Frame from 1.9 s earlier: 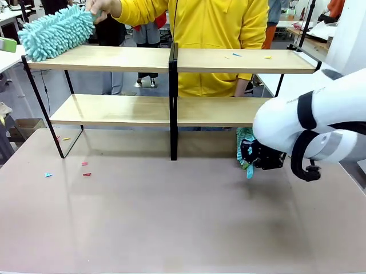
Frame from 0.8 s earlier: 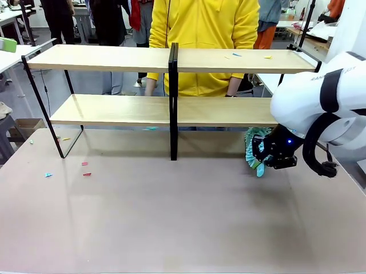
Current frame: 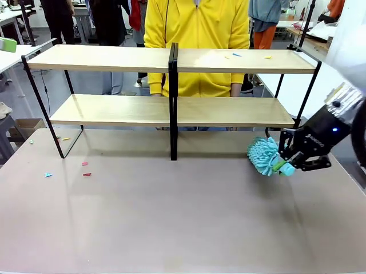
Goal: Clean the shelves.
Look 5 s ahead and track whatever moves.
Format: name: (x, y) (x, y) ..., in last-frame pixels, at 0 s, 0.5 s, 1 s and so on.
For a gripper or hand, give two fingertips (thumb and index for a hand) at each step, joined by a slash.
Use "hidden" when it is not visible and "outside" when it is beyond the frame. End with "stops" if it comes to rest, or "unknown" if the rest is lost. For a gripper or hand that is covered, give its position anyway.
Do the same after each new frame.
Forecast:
turquoise microfiber duster: (270, 157) (283, 159) (295, 168) (331, 164) (326, 152) (328, 146) (337, 82) (337, 66) (298, 142) (273, 189) (263, 186)
turquoise microfiber duster: hidden (167, 121) (193, 76) (204, 8) (199, 26) (215, 36) (247, 38) (265, 39) (281, 40) (285, 33) (261, 36)
blue paper scrap: (237, 55) (237, 55) (237, 55) (237, 55) (237, 55) (237, 55) hidden hidden hidden hidden (307, 152)
yellow paper scrap: (268, 57) (268, 57) (268, 57) (268, 57) (268, 57) (268, 57) hidden hidden hidden hidden (304, 151)
tiny pale yellow paper scrap: (226, 57) (226, 57) (226, 57) (226, 57) (226, 57) (226, 57) hidden hidden hidden hidden (305, 162)
folded yellow paper scrap: hidden (267, 170) hidden (287, 192) (287, 192) (287, 192) (287, 192) (287, 192) hidden hidden hidden
hand on the left: (160, 116)/(157, 123) (161, 108)/(158, 113) (173, 50)/(170, 55) (189, 7)/(187, 13) (199, 13)/(197, 20) (218, 15)/(215, 22) (240, 20)/(237, 29) (252, 24)/(249, 31) (261, 24)/(259, 31) (261, 21)/(259, 28) (231, 36)/(233, 42)
hand on the right: (230, 122)/(232, 130) (232, 116)/(234, 124) (234, 112)/(236, 120) (244, 109)/(246, 117) stops
robot's right gripper: (280, 173)/(276, 170) (294, 172)/(290, 169) (313, 181)/(308, 178) outside outside outside outside outside outside (342, 211)/(341, 206) (303, 207)/(300, 203)

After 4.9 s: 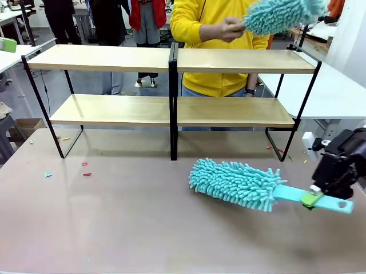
turquoise microfiber duster: (264, 190) (259, 171) (258, 155) (263, 152) (273, 151) (280, 152) (286, 153) (293, 157) (302, 166) (337, 169) (332, 158)
turquoise microfiber duster: (275, 16) (203, 117) (158, 120) hidden hidden hidden hidden (180, 121) stops
salmon pink paper scrap: (269, 147) (269, 147) hidden hidden hidden hidden hidden hidden hidden hidden (306, 175)
hand on the left: (242, 21)/(245, 27) (186, 99)/(184, 105) (154, 106)/(152, 111) (158, 119)/(157, 126) (150, 117)/(151, 127) (160, 113)/(159, 121) (170, 108)/(168, 114) (178, 104)/(175, 110) (181, 103)/(178, 109) stops
hand on the right: (244, 110)/(245, 118) (240, 112)/(241, 120) (226, 119)/(225, 128) (225, 122)/(224, 130) (228, 121)/(228, 130) (233, 118)/(234, 126) (237, 115)/(239, 123) (242, 114)/(243, 122) stops
robot's right gripper: (311, 209)/(309, 205) (290, 190)/(288, 187) (277, 177)/(275, 174) (278, 172)/(275, 170) (286, 172)/(283, 169) (288, 170)/(284, 167) (305, 167)/(301, 164) (308, 169)/(304, 165) (323, 176)/(319, 172) outside/(364, 171) outside

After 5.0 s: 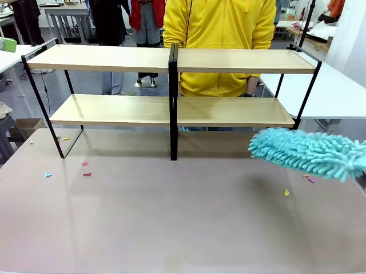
turquoise microfiber duster: (332, 158) (338, 99) (344, 48) (349, 29) (349, 29) (326, 123) (277, 211) (279, 199) (278, 190) (268, 196) (268, 196)
robot's left gripper: (11, 46)/outside (11, 46)/outside (11, 46)/outside (11, 46)/outside (11, 46)/outside (52, 74)/(40, 64) (91, 122)/(87, 127) (81, 183)/(71, 204) (83, 169)/(73, 186) stops
robot's right gripper: outside outside outside outside outside outside (339, 223)/(340, 223) (334, 209)/(335, 207) (341, 179)/(341, 174) (351, 146)/(361, 129) (349, 156)/(364, 136)

